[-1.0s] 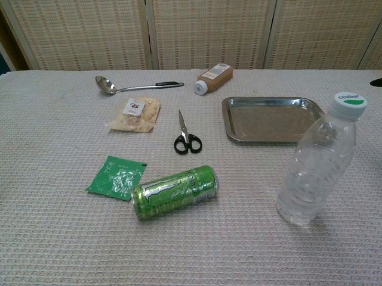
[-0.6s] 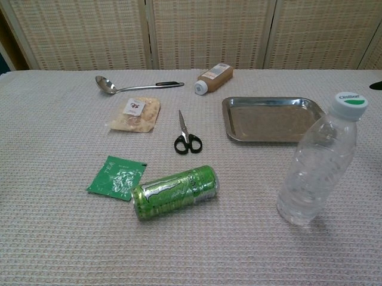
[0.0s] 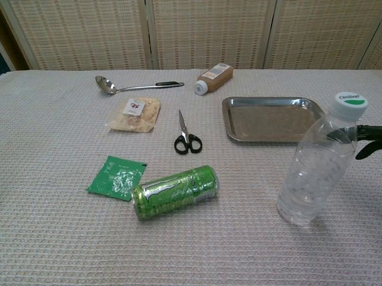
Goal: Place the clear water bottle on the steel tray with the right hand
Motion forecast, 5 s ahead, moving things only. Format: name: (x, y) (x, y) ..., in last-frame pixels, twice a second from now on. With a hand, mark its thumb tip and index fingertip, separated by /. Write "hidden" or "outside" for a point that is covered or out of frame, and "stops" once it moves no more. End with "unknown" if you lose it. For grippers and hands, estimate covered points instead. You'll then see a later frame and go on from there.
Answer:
clear water bottle: (319, 162) (315, 155) (325, 125) (349, 66) (339, 82) (345, 61) (364, 66) (354, 81) (350, 73) (351, 76) (342, 57)
right robot hand: (381, 194)/(327, 135) (332, 201)/(279, 141) (312, 162)/(284, 113) (331, 97)/(329, 28) (323, 111)/(304, 66) (335, 80)/(322, 51) (351, 91)/(344, 52) (337, 108)/(325, 66) (332, 101)/(320, 71) (335, 104)/(322, 76) (327, 85)/(312, 53)

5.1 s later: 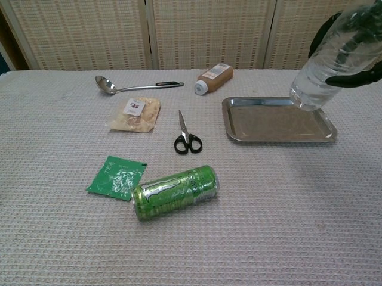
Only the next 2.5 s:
clear water bottle: (340, 53) (321, 71) (289, 82) (279, 83) stops
right robot hand: (326, 81)/(310, 49) (304, 95)/(295, 74) (276, 99)/(270, 83) (272, 99)/(267, 74) (293, 98)/(286, 56) (330, 99)/(318, 49)

